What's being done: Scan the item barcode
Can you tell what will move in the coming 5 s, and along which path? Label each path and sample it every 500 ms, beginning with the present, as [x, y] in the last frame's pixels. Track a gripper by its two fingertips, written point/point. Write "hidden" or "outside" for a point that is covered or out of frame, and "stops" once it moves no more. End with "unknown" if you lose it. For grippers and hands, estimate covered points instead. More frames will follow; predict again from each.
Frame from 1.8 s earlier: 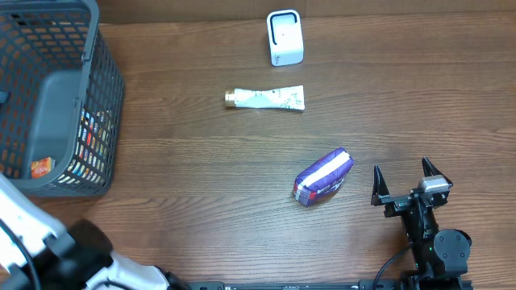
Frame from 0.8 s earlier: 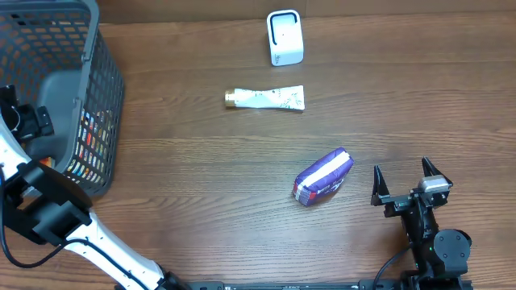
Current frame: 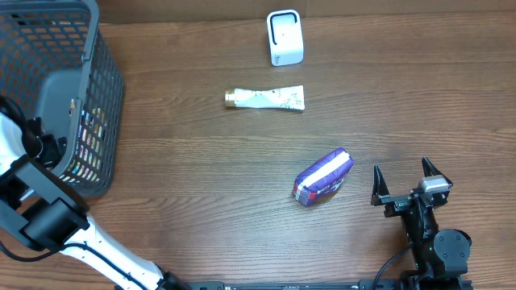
small orange packet: hidden hidden [43, 158] [17, 56] [145, 73] [258, 151] stops
robot's left gripper: [29, 175]/[69, 163] [38, 174]/[62, 166] [44, 163]/[44, 163] [0, 49]/[0, 49] [249, 75]/[249, 75] [261, 129]/[261, 129] [251, 126]/[266, 136] [30, 64]/[82, 42] [15, 120]/[53, 96] [58, 136]/[92, 119] [77, 141]/[92, 135]

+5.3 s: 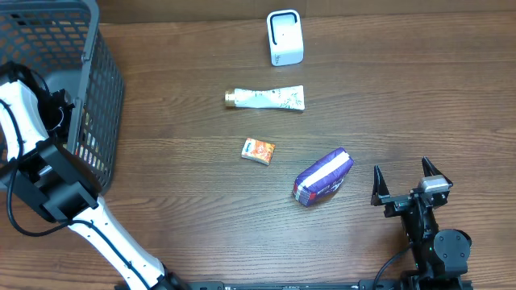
yellow snack bag: [79, 144] [51, 96] [111, 31] [309, 72] [300, 112] [294, 137] stops
robot's left gripper: [84, 139]/[84, 139] [34, 89]/[34, 89] outside [328, 66]/[328, 66] [318, 91]/[318, 91] [289, 137]/[299, 144] [274, 82]/[310, 103] [290, 100]/[290, 100] [292, 100]/[292, 100] [245, 13]/[295, 31] [164, 14]/[219, 20]
robot's right gripper: [376, 166]/[421, 158] [376, 166]/[421, 159] [376, 166]/[421, 159] [376, 166]/[421, 159] [376, 166]/[421, 159] [376, 166]/[421, 159] [376, 166]/[421, 159] [376, 166]/[421, 159] [376, 166]/[421, 159] [380, 162]/[425, 155] [409, 157]/[460, 160]

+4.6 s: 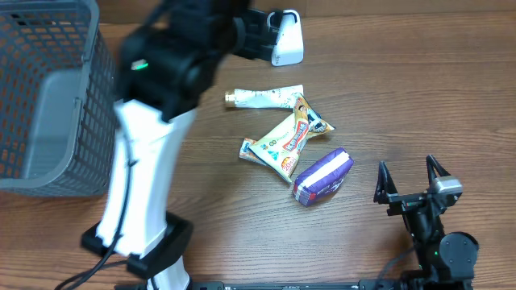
purple soft pack: [323, 176] [323, 176] [323, 176] [323, 176] [319, 173] [311, 168] [305, 165] [305, 165] [305, 165] [301, 166] [297, 168]
robot's left gripper: [216, 5]/[271, 20] [168, 22]/[222, 28] [189, 44]/[238, 53] [196, 60]/[242, 68] [199, 59]/[244, 67] [199, 60]/[244, 67] [199, 60]/[244, 68] [253, 99]/[287, 106] [306, 127]/[306, 127] [323, 169]/[324, 169] [280, 160]/[280, 160]
robot's right gripper: [381, 163]/[426, 156] [405, 151]/[455, 156] [378, 160]/[380, 160] [370, 190]/[370, 190] [334, 182]/[334, 182] [315, 146]/[320, 148] [319, 173]/[319, 173] [340, 179]/[340, 179] [398, 188]/[398, 188] [404, 189]/[404, 189] [402, 192]/[403, 193]

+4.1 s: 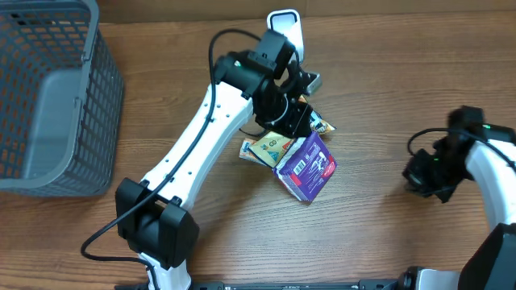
yellow snack bag: [292, 139] [292, 135] [292, 132] [293, 129] [293, 129] [292, 129] [291, 129] [295, 126] [308, 120] [312, 116] [314, 114]
purple soft pack: [305, 165] [300, 167] [296, 168] [292, 170] [291, 170] [290, 171] [288, 172] [292, 171] [305, 164] [312, 161] [316, 158]
robot's left gripper: [308, 135]/[308, 135] [317, 169]/[317, 169] [278, 165]/[278, 165] [279, 166]/[279, 166] [279, 166]/[279, 166] [278, 167]/[278, 167] [278, 169]/[278, 169] [255, 125]/[271, 126] [284, 147]/[285, 147] [289, 172]/[289, 172] [288, 176]/[288, 176]
robot's right gripper: [405, 188]/[405, 188] [404, 190]/[404, 190] [393, 189]/[400, 196] [335, 164]/[355, 172] [313, 167]/[332, 169] [299, 171]/[315, 171] [300, 175]/[305, 176] [300, 180]/[306, 182] [317, 166]/[322, 169] stops

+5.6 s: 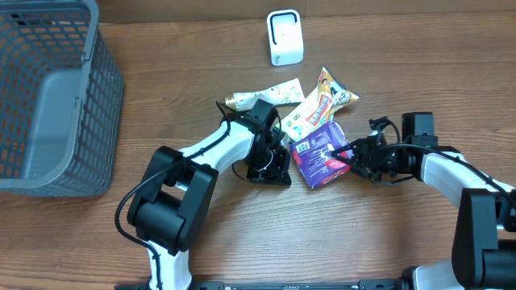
purple soft pack: [322, 155] [327, 148] [333, 142] [339, 136] [340, 132] [340, 87] [339, 41] [336, 7] [320, 17] [307, 25] [296, 33]
robot's left gripper: [288, 183]/[288, 183] [258, 157]/[258, 157] [216, 132]/[218, 131] [216, 133]/[218, 133] [213, 134]/[215, 134] [180, 132]/[180, 132] [160, 128]/[161, 128] [138, 115]/[138, 114] [134, 104]/[134, 104] [128, 105]/[128, 105] [127, 105]/[127, 105]
robot's right gripper: [332, 156]/[336, 160] [332, 151]/[335, 155] [337, 151]/[338, 151] [357, 143]/[354, 144] [359, 138]/[357, 136] [364, 84]/[364, 82] [380, 35]/[390, 34] [349, 24]/[359, 20] [324, 36]/[332, 31] [299, 45]/[305, 40] [295, 45]/[300, 39]

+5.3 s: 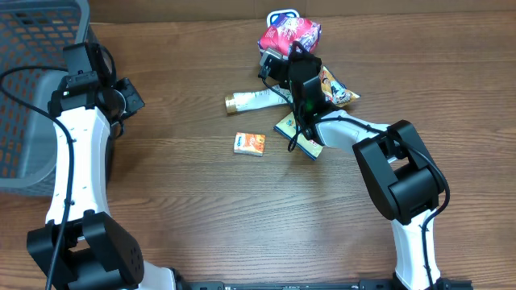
yellow snack bag: [315, 114] [315, 114] [315, 114] [315, 114] [315, 114] [315, 114] [315, 114] [315, 114] [314, 114] [299, 145] [295, 148]
purple soft pack: [289, 37] [302, 31] [389, 26] [481, 112] [493, 128] hidden [510, 143] stops
robot's left gripper: [127, 105]/[127, 105] [127, 106]/[128, 106] [131, 111]/[131, 111] [160, 105]/[162, 105] [158, 109]/[165, 106] [141, 111]/[179, 99] [139, 111]/[177, 99] [139, 113]/[178, 102] [137, 114]/[176, 102] [137, 116]/[176, 105] [138, 126]/[177, 115]
robot's right gripper: [294, 51]/[297, 45] [303, 48]/[308, 43] [394, 49]/[403, 48] outside [490, 122]/[514, 154] [430, 74]/[468, 94] [328, 108]/[359, 125] [319, 102]/[343, 118] [320, 119]/[321, 120] [308, 148]/[308, 148] [300, 157]/[300, 157]

